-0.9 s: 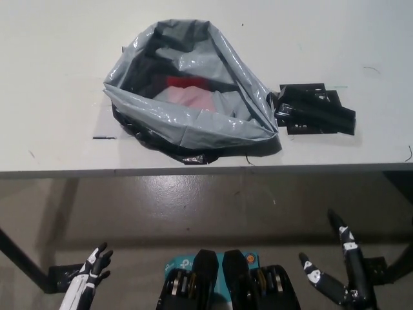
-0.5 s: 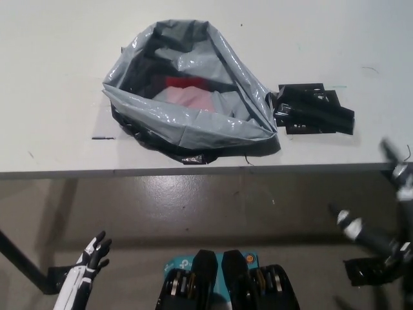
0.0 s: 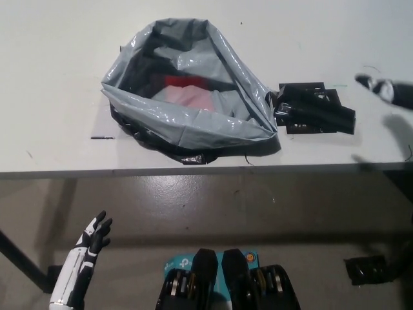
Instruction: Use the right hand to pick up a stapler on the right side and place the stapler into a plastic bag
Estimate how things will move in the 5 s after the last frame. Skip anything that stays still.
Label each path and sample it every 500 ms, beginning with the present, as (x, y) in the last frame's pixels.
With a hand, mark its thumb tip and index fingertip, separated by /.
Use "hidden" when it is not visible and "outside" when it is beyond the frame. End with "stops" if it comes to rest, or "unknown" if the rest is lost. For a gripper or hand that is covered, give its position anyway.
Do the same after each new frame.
black stapler: (316, 110) (316, 110) (316, 110) (316, 110) (315, 109) (316, 103) (328, 92) (322, 37) hidden (206, 23) (198, 37)
left robot hand: (109, 228)/(105, 211) (109, 227)/(105, 211) (111, 223)/(107, 207) (112, 220)/(109, 204) (113, 217)/(109, 200) (114, 212)/(111, 195) (116, 212)/(112, 196) (116, 212)/(112, 196) (116, 213)/(113, 196) (121, 212)/(118, 195) (125, 216)/(123, 193)
right robot hand: (356, 77)/(407, 10) (319, 59)/(336, 0) (307, 108)/(310, 58) (299, 132)/(297, 88) (294, 115)/(305, 88) (302, 98)/(318, 80) (319, 77)/(339, 72) (320, 23)/(338, 31) outside (194, 3)/(209, 0) (180, 26)/(200, 5)

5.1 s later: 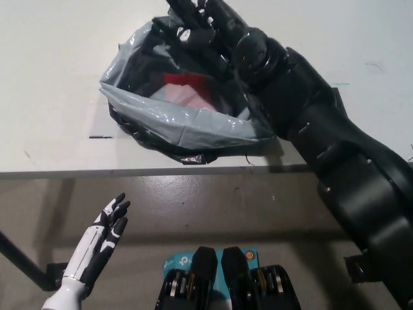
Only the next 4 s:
black stapler: (196, 40) (208, 53) (222, 90) stops
left robot hand: (126, 218)/(124, 193) (135, 210)/(131, 184) (150, 201)/(145, 172) (159, 200)/(152, 170) (153, 198)/(147, 172) (146, 183)/(148, 165) (133, 184)/(133, 163) (127, 204)/(125, 183) (125, 215)/(121, 195)
right robot hand: (177, 32)/(197, 6) (189, 45)/(197, 9) (198, 51)/(199, 0) (200, 36)/(216, 0) outside (285, 109)/(307, 8) (299, 204)/(329, 137) (301, 244)/(334, 188) (300, 250)/(332, 196)

